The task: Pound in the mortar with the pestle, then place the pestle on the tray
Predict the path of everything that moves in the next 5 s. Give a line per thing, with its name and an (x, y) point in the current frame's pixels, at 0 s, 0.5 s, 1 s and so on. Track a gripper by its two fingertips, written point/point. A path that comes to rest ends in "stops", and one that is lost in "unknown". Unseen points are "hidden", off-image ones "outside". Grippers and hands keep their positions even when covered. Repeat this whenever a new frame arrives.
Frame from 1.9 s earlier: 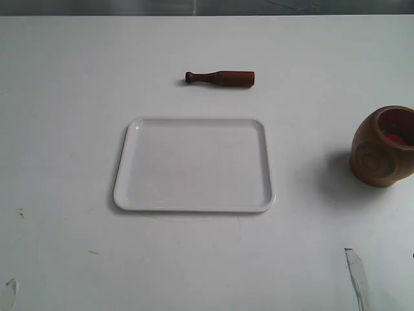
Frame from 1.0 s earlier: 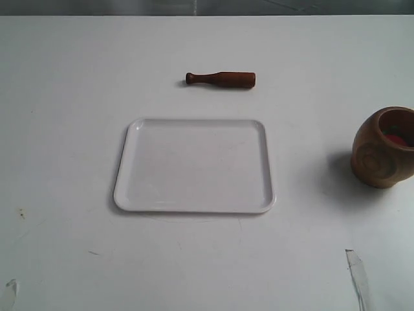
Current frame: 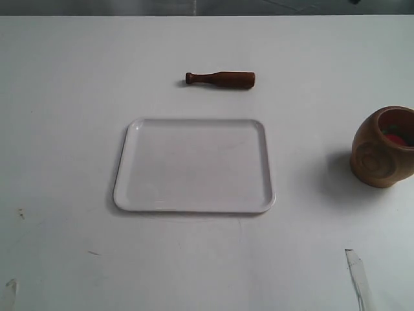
brown wooden pestle: (221, 79) (221, 79) (221, 79) (221, 79) (221, 79) (221, 74) (261, 29) hidden hidden hidden hidden
robot's right gripper: outside (245, 48)/(245, 48) (194, 64)/(194, 59) (198, 84)/(200, 64) (230, 72)/(235, 53) (211, 89)/(213, 74) (235, 20)/(242, 7) outside outside outside outside

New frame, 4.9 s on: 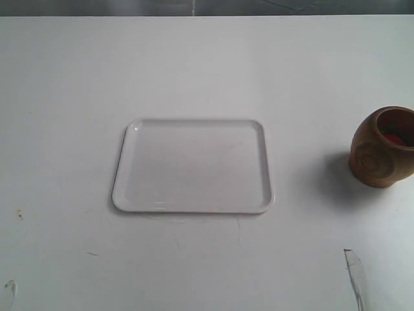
brown wooden pestle: hidden (410, 109) (410, 112) (410, 112) (408, 99) (412, 107) (412, 107) (409, 104) (406, 100) (402, 96) (386, 44)
robot's right gripper: outside outside outside outside (389, 86)/(409, 84) outside (409, 66)/outside (397, 84)/outside outside (398, 84)/outside outside

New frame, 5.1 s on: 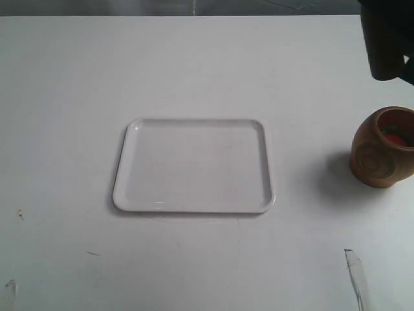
brown wooden pestle: (382, 34) (247, 53) (212, 111) (197, 143) (192, 148) (193, 141) (195, 127) stops
robot's right gripper: outside (198, 43)/(210, 21) (198, 108)/(205, 92) (176, 141)/(187, 116) outside outside outside outside outside outside (399, 196)/(399, 196)

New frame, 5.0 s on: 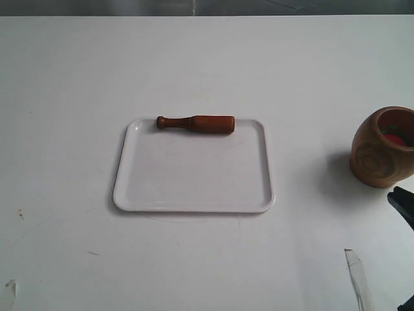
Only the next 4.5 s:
robot's right gripper: (399, 196)/(399, 196) outside outside outside outside outside stops

